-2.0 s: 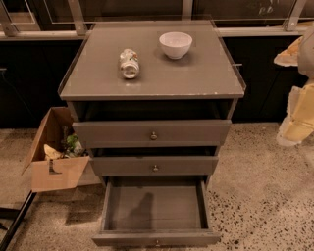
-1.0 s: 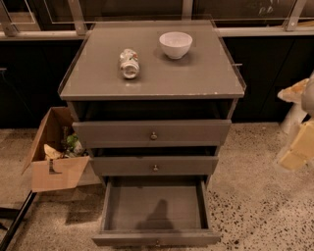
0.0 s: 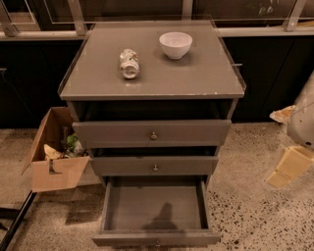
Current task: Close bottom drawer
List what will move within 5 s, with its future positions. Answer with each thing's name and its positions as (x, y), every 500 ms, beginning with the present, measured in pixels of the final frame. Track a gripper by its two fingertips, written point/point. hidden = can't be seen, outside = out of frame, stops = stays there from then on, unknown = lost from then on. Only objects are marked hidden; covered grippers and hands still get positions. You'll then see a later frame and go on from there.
robot gripper with yellow fingers: (271, 116)/(267, 185) (261, 125)/(256, 191) (251, 134)/(246, 196) (242, 143)/(237, 201) (236, 153)/(231, 203) (230, 165)/(227, 188) (229, 173)/(228, 176) (225, 177)/(225, 181) (220, 183)/(220, 187) (214, 193)/(214, 196) (210, 199)/(210, 201)

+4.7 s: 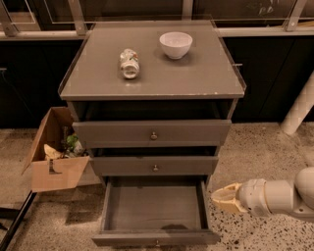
robot gripper with yellow fingers: (212, 196)/(212, 199) (209, 200)/(209, 203) (207, 205)/(207, 208) (204, 212)/(204, 215) (201, 225)/(201, 228) (198, 233)/(198, 236) (198, 235)/(198, 238) (194, 240)/(195, 243) (190, 243)/(191, 246) stops

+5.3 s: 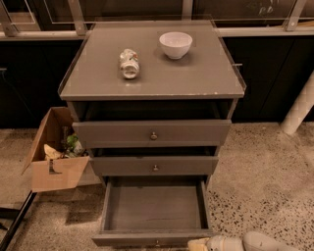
grey bottom drawer: (156, 213) (156, 213) (156, 213) (156, 213) (156, 213) (156, 213) (156, 212) (156, 208) (156, 205) (156, 200) (156, 197)
robot gripper with yellow fingers: (188, 242)/(189, 245) (187, 242)/(187, 245) (185, 241)/(186, 244) (184, 241)/(185, 244) (184, 242)/(184, 245) (183, 241)/(183, 244) (182, 240)/(183, 243) (180, 234)/(181, 237) (179, 230)/(179, 233) (177, 225)/(178, 228) (178, 220)/(178, 223)

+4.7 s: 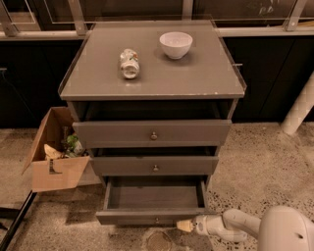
grey bottom drawer: (156, 199) (156, 197) (156, 195) (156, 192) (156, 188) (156, 185) (156, 183) (156, 182) stops
robot gripper with yellow fingers: (177, 224)/(178, 226) (178, 218)/(178, 221) (179, 213)/(179, 216) (179, 207)/(180, 210) (179, 200)/(180, 203) (180, 198)/(180, 201) (181, 197)/(181, 199) (181, 196)/(181, 199) (181, 196)/(181, 199) (179, 198)/(179, 200) (176, 199)/(177, 201)

